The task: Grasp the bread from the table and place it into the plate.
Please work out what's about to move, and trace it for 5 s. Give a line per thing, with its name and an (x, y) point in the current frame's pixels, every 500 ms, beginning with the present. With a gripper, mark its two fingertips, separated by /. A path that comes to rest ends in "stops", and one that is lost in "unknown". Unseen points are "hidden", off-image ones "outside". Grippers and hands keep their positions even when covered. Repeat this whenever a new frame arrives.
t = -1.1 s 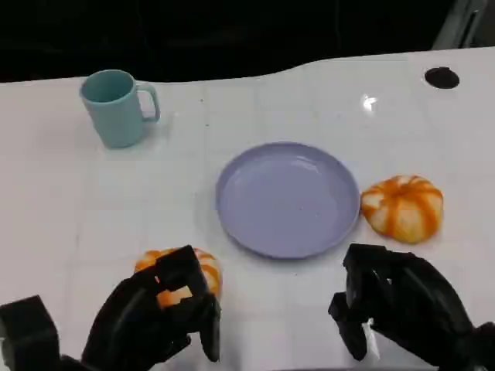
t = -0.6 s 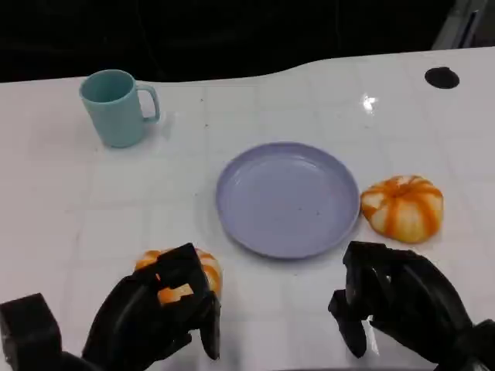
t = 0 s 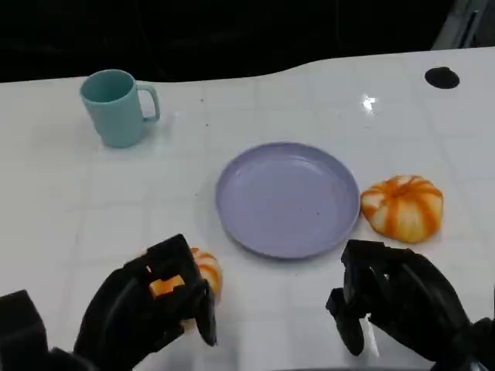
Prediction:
orange striped bread bun: (176, 287) (176, 287) (176, 287) (176, 287) (174, 288) (162, 278) (140, 249) (139, 228) (157, 192) (212, 183) (251, 185)
left gripper: (208, 286)/(212, 345) (215, 307)/(236, 225) (181, 330)/(215, 223) (172, 334)/(210, 246) (174, 325)/(202, 260) (183, 298)/(196, 265) (176, 264)/(175, 254) (176, 247)/(176, 239) (189, 218)/(192, 210) (242, 197)/(246, 191) (275, 192)/(285, 184)
right gripper: (330, 303)/(357, 355) (329, 303)/(356, 355) (329, 301)/(356, 352) (329, 312)/(357, 366) (330, 321)/(360, 369) (330, 321)/(360, 369) (330, 317)/(360, 369) (330, 317)/(360, 369) (328, 318)/(357, 369) stops

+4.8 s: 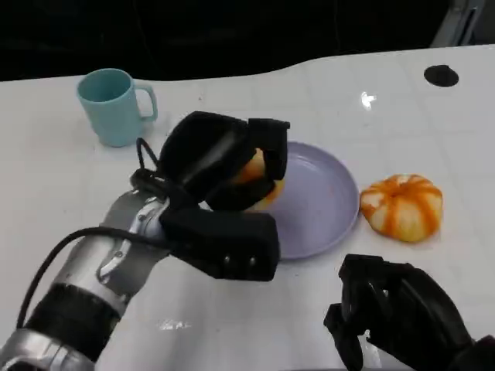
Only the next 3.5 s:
orange striped bread bun: (244, 177) (260, 197) (275, 220) stops
left gripper: (274, 185)/(279, 179) (277, 202)/(294, 190) (285, 204)/(311, 138) (270, 229)/(295, 170) (253, 257)/(266, 220) (236, 286)/(232, 328) (232, 311)/(233, 368) (227, 310)/(229, 368)

